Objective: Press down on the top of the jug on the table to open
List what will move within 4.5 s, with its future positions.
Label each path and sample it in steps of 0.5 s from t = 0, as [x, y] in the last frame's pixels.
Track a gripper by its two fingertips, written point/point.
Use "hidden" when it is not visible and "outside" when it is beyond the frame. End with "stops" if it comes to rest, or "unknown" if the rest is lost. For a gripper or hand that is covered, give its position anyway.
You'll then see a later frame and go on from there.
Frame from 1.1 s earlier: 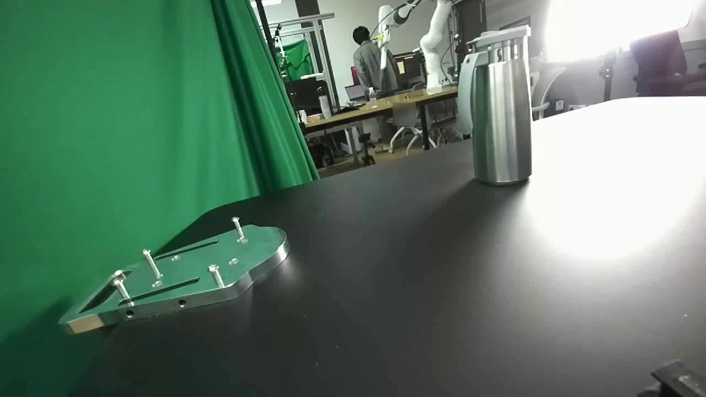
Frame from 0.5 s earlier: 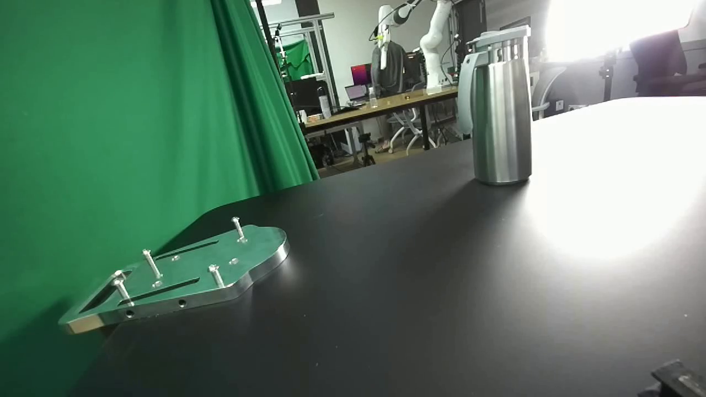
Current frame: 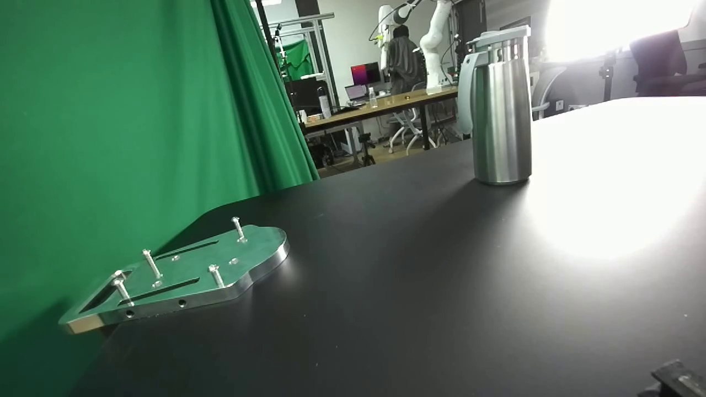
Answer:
robot gripper: outside outside outside outside outside [485, 14]/[489, 13] [480, 27]/[486, 26] [484, 37]/[490, 36] [487, 40]/[492, 39] [481, 41]/[486, 40]

